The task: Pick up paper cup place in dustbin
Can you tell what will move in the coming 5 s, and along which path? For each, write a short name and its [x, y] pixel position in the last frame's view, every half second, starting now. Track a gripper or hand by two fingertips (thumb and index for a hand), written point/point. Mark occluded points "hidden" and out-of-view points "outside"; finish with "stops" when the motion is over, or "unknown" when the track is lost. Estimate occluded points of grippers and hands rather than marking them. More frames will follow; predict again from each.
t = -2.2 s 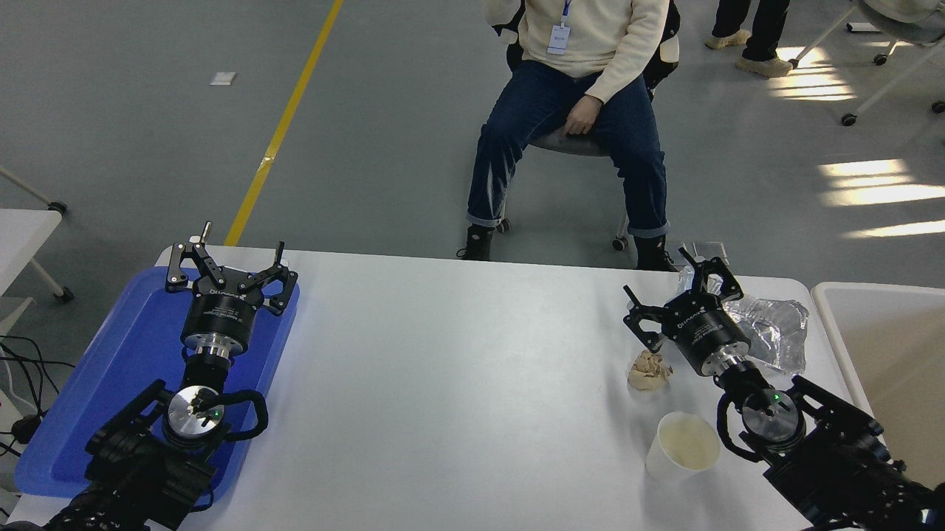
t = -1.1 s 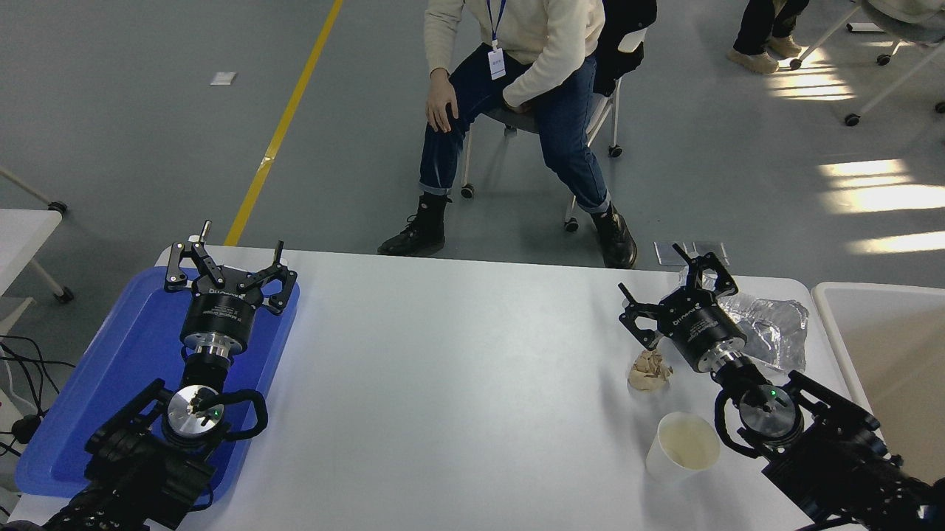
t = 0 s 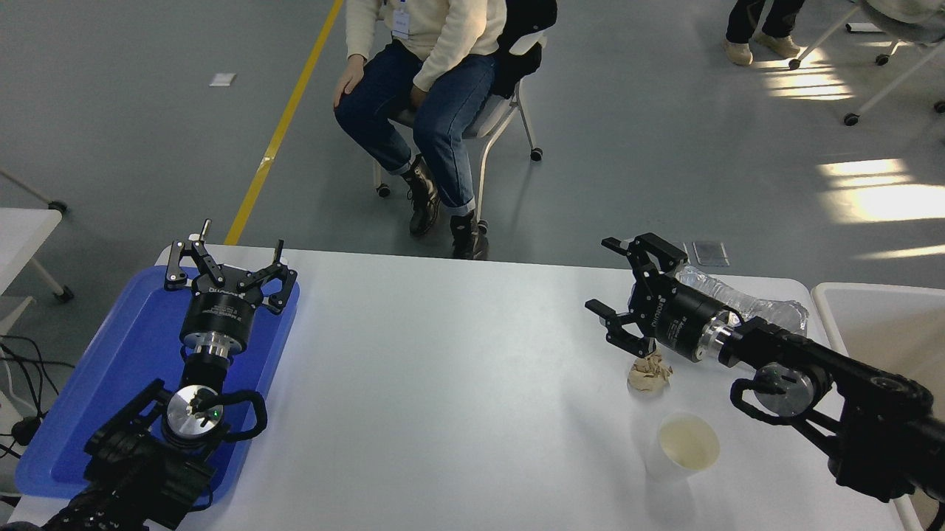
seated person's left hand (as seen in image): [350, 91]/[337, 105] [307, 88]/[291, 98] [247, 97]/[230, 107] [200, 119]/[175, 127] [180, 136]/[146, 139] [176, 136]/[142, 137] [157, 152]/[126, 159] [114, 192]/[88, 206] [86, 218]/[62, 235] [91, 206]/[59, 221] [104, 184]/[60, 195]
seated person's right hand (as seen in image): [409, 99]/[413, 111] [380, 102]/[384, 116] [326, 120]/[331, 133] [263, 133]/[264, 150] [227, 144]/[222, 164] [224, 150]/[218, 172] [195, 180]/[192, 205] [157, 220]/[160, 249] [150, 222]/[149, 248] [159, 207]/[157, 232] [172, 189]/[170, 215]
robot's right gripper: [603, 245]/[589, 302] [588, 274]/[605, 322] [618, 301]/[658, 329] [669, 330]/[721, 343] [715, 336]/[776, 340] [734, 337]/[801, 337] [708, 330]/[777, 337] [718, 346]/[790, 344] [733, 377]/[804, 371] [700, 395]/[763, 392] [683, 424]/[739, 417]

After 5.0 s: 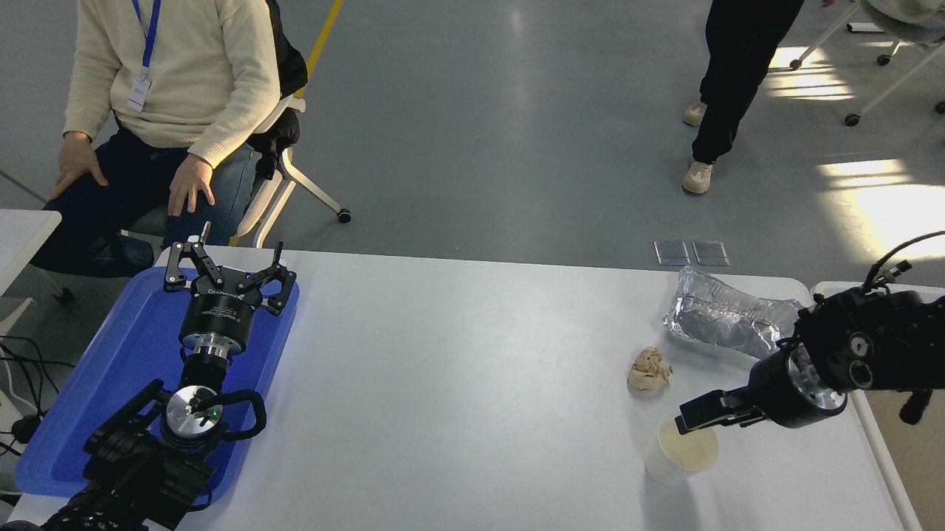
white paper cup: [681, 448] [678, 449] [670, 451] [662, 440] [668, 397] [673, 334] [691, 306] [796, 324] hidden hidden hidden
standing person's left hand (as seen in image): outside outside outside [556, 2]/[550, 8] [540, 6]/[539, 15] outside [363, 41]/[360, 59] [383, 18]/[379, 37] [393, 14]/[389, 30] [397, 17]/[394, 31] [402, 20]/[399, 33]
standing person's right hand (as seen in image): [822, 1]/[825, 7] [783, 31]/[781, 43] [734, 41]/[731, 52] [677, 55]/[676, 65] [602, 88]/[603, 99] [525, 97]/[531, 108] [429, 64]/[441, 68] outside outside outside outside
robot's right gripper: [683, 425]/[739, 418] [683, 435]/[723, 430] [691, 444]/[691, 444] [690, 441]/[690, 441] [702, 404]/[702, 404] [705, 333]/[705, 333] [726, 285]/[726, 285] [806, 300]/[806, 300] outside outside outside

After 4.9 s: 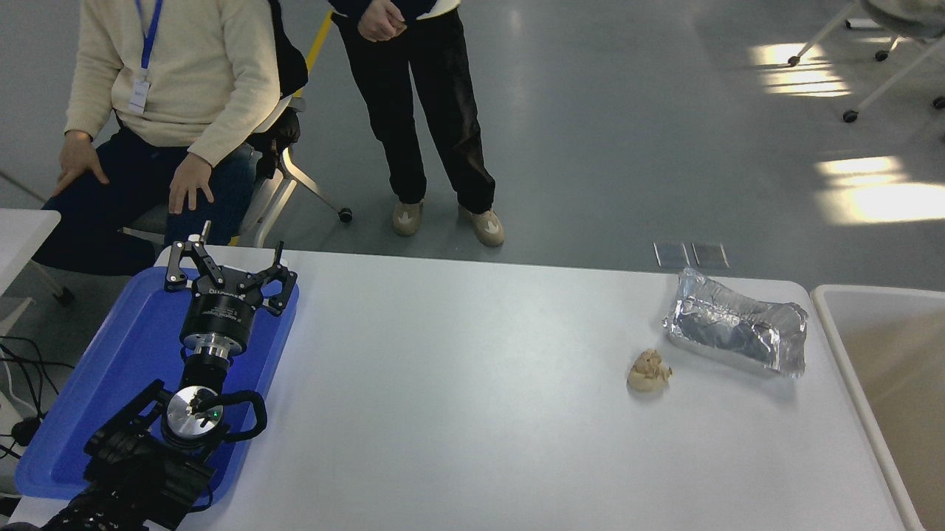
seated person's right hand (as seen in image): [173, 184]/[171, 211] [173, 184]/[171, 211] [117, 33]/[104, 36] outside outside outside outside outside outside outside outside
standing person's left hand (as seen in image): [402, 19]/[399, 32] [406, 22]/[402, 35] [405, 25]/[399, 37] [399, 26]/[390, 40] [380, 25]/[374, 40] [385, 27]/[380, 41] stops
robot's right gripper: outside outside outside [944, 420]/outside [904, 361]/outside [804, 357]/[865, 345] [732, 360]/[788, 339] [683, 374]/[741, 348] [639, 367]/[708, 353] [649, 365]/[723, 352] [633, 360]/[709, 353]

